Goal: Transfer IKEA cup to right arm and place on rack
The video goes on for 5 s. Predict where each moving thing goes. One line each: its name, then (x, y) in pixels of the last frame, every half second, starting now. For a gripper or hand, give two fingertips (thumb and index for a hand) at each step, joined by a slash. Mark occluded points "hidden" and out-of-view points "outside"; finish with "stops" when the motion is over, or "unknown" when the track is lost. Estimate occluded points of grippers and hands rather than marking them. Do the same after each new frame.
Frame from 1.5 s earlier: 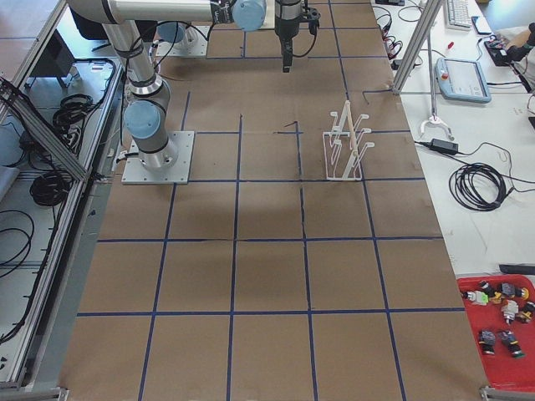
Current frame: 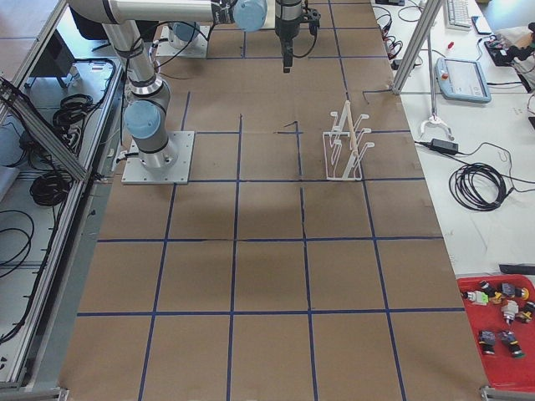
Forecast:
robot's left gripper: outside outside (280, 4)/(280, 13) (281, 11)/(281, 20) (283, 13)/(282, 22) (283, 14)/(283, 21) (283, 17)/(283, 17) (287, 5)/(287, 5) outside outside outside
robot's right gripper: (285, 55)/(286, 72) (285, 55)/(287, 73) (285, 55)/(286, 73) (285, 56)/(286, 73) (285, 57)/(286, 74) (285, 57)/(286, 74) (285, 57)/(286, 74) (285, 57)/(286, 74) (285, 57)/(286, 74) (288, 55)/(289, 73) (300, 46)/(302, 65)

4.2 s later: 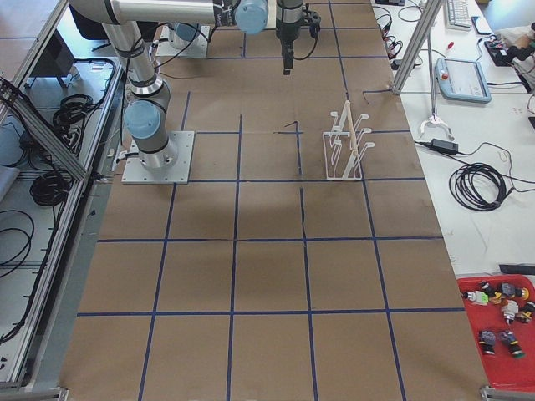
light blue cup: hidden hidden hidden hidden (320, 14) (317, 22) (315, 23) (314, 24) stops
robot's left gripper: outside outside outside outside (309, 13)/(309, 13) (308, 20)/(308, 20) stops
robot's right gripper: (285, 57)/(287, 74) (290, 55)/(292, 72) (307, 38)/(308, 58) (320, 25)/(316, 50) (320, 20)/(311, 46) (314, 26)/(300, 47) (311, 31)/(297, 50) (306, 27)/(292, 46) (313, 24)/(299, 43) (322, 22)/(308, 41) (324, 24)/(310, 43)

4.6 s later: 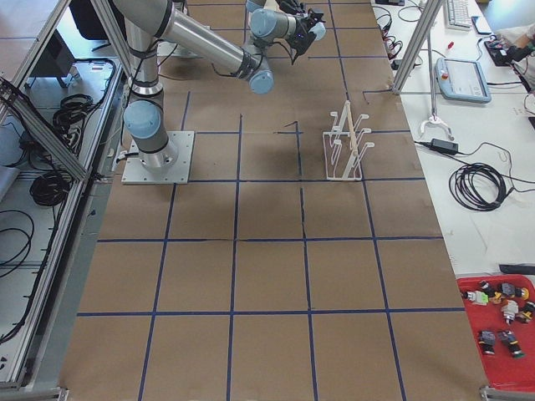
light blue cup: (314, 28) (315, 28) (315, 28) (315, 28) (316, 28) (321, 31) (327, 36) (349, 52) (371, 69) (384, 85) (379, 97)
robot's left gripper: (306, 23)/(305, 23) (306, 23)/(306, 23) (306, 23)/(306, 23) (306, 22)/(306, 22) (308, 22)/(306, 21) (314, 18)/(301, 16) (312, 6)/(302, 4) outside outside/(307, 5) outside/(293, 4) outside/(291, 1)
robot's right gripper: (323, 23)/(310, 42) (324, 24)/(310, 42) (324, 24)/(311, 42) (325, 26)/(315, 40) (325, 25)/(315, 39) (325, 25)/(315, 39) (335, 31)/(325, 45) (355, 46)/(347, 63) (379, 54)/(378, 72) (393, 75)/(397, 91) (390, 88)/(395, 102)

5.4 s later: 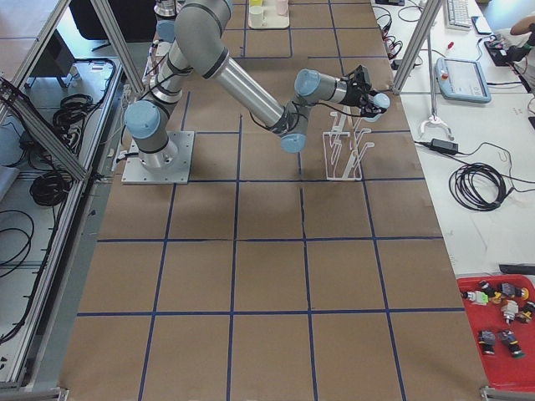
light blue cup: (376, 107) (370, 112) (367, 117) (363, 123) stops
robot's right gripper: (383, 96)/(387, 110) (376, 101)/(379, 116) (374, 99)/(378, 119) (375, 96)/(379, 116) (375, 85)/(380, 105) (365, 57)/(370, 78) (350, 35)/(349, 60) (339, 27)/(331, 51) stops

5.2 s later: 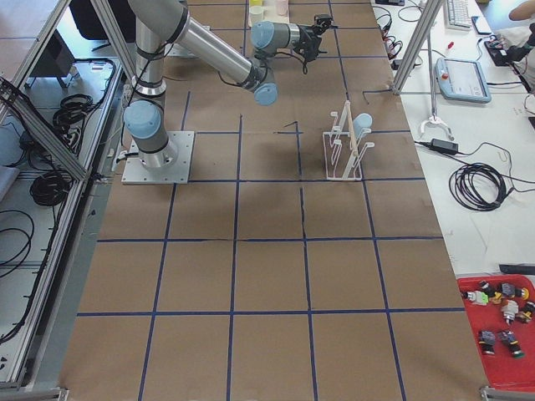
person's hand: outside outside outside outside outside outside outside (516, 14)/(512, 11) (510, 19)/(505, 17) (502, 25)/(496, 25) (498, 28)/(492, 29)

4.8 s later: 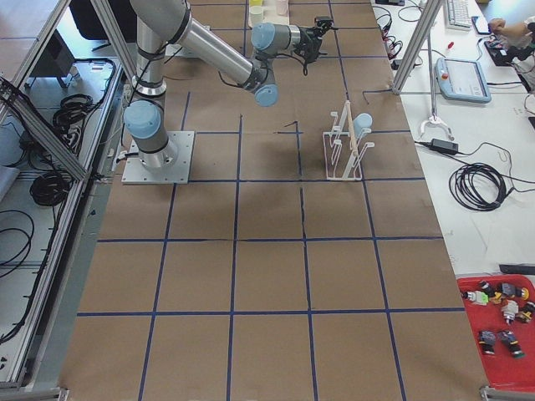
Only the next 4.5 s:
person's hand: (498, 28)/(492, 29) (498, 28)/(492, 29) (498, 28)/(492, 29) (498, 28)/(492, 29) (498, 28)/(492, 29) (498, 28)/(492, 29) (498, 28)/(492, 29) (498, 31)/(491, 32) (498, 38)/(491, 38) (498, 45)/(491, 44)
robot's left gripper: outside outside (265, 1)/(264, 9) (259, 7)/(259, 15) (258, 11)/(257, 20) (255, 17)/(255, 25) (256, 20)/(256, 21) (258, 11)/(258, 12) outside outside

